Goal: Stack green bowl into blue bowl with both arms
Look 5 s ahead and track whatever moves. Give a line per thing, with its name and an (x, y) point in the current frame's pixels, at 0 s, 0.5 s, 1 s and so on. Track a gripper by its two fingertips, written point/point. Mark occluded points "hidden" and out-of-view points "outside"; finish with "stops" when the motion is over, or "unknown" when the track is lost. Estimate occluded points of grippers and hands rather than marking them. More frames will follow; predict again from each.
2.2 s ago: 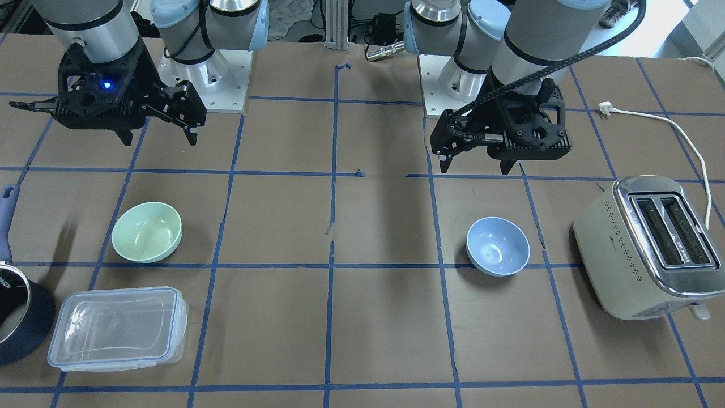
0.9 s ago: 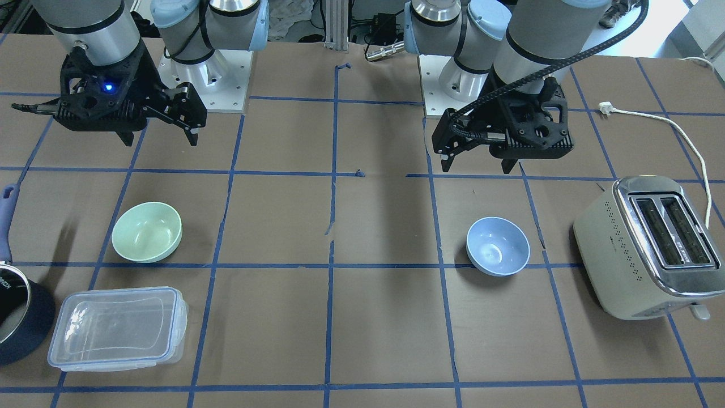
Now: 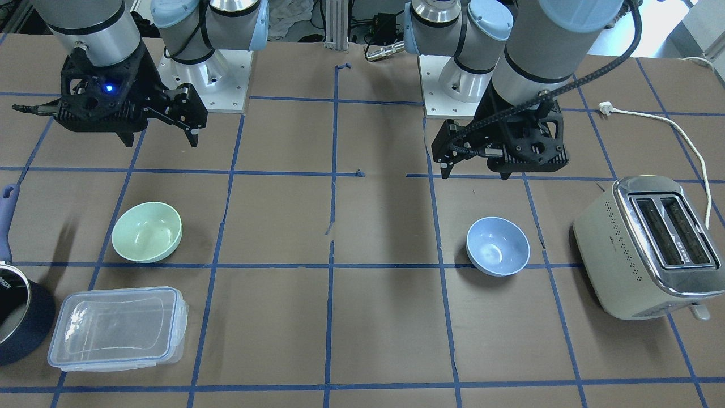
green bowl: (147, 231) (147, 231) (147, 231) (147, 231) (147, 231) (147, 231) (147, 231) (147, 231) (144, 231) (131, 249) (129, 242)
blue bowl: (497, 246) (497, 246) (497, 246) (497, 246) (490, 248) (449, 250) (396, 248) (349, 245) (325, 247) stops
robot's left gripper: (502, 170)/(448, 172) (497, 204)/(449, 204) (500, 247)/(457, 243) (486, 250)/(454, 245) (472, 248)/(470, 247) (438, 251)/(435, 251) (364, 246)/(361, 246) (315, 244)/(313, 244) (305, 246)/(295, 247) (341, 251)/(297, 256) (408, 201)/(357, 205)
robot's right gripper: (195, 144)/(135, 144) (194, 144)/(134, 145) (191, 153)/(133, 153) (172, 188)/(119, 185) (172, 227)/(126, 223) (182, 240)/(138, 238) (189, 245)/(146, 245) (193, 247)/(151, 247) (180, 246)/(166, 246) (167, 248)/(165, 248) (165, 240)/(162, 240)

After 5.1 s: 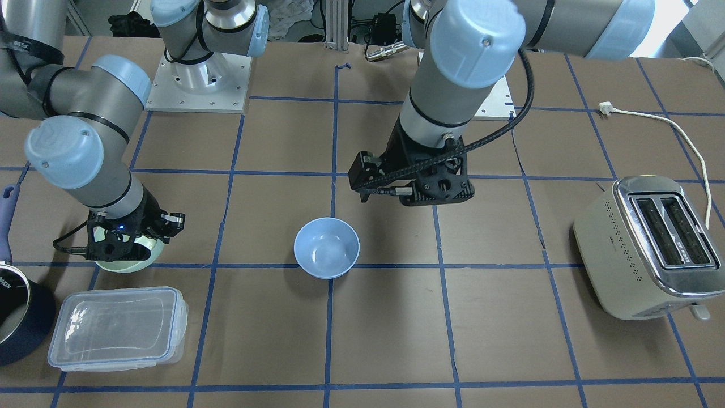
green bowl: (129, 241) (181, 242) (233, 242) (282, 242) (304, 241) (312, 243) (319, 244) (326, 245) stops
robot's left gripper: (416, 192)/(364, 196) (471, 133)/(417, 136) (509, 144)/(453, 142) (526, 151)/(470, 150) (528, 168)/(471, 168) (528, 170)/(471, 170) (530, 170)/(473, 171) (532, 171)/(475, 171) (533, 171)/(476, 171) (531, 169)/(474, 170) (530, 159)/(473, 160)
robot's right gripper: (168, 240)/(165, 240) (212, 242)/(210, 242) (277, 246)/(274, 246) (321, 243)/(319, 243) (341, 242)/(339, 242) (351, 238)/(348, 238) (356, 239)/(350, 238) (376, 248)/(334, 247) (324, 262)/(275, 257) (254, 226)/(200, 219) (218, 176)/(163, 173)

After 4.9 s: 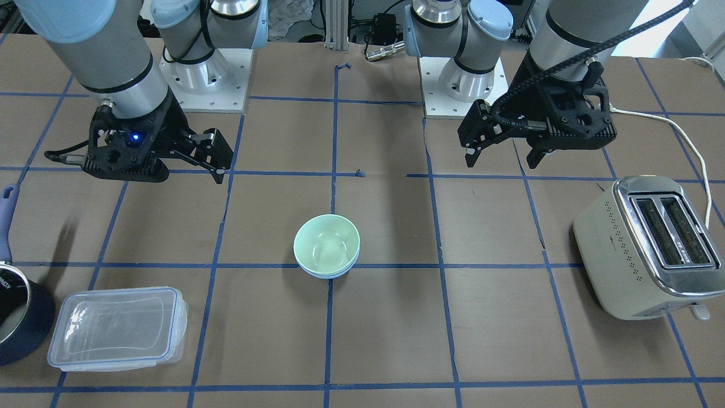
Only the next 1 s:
robot's right gripper: (221, 182)/(166, 179) (198, 162)/(142, 159) (188, 146)/(130, 142)

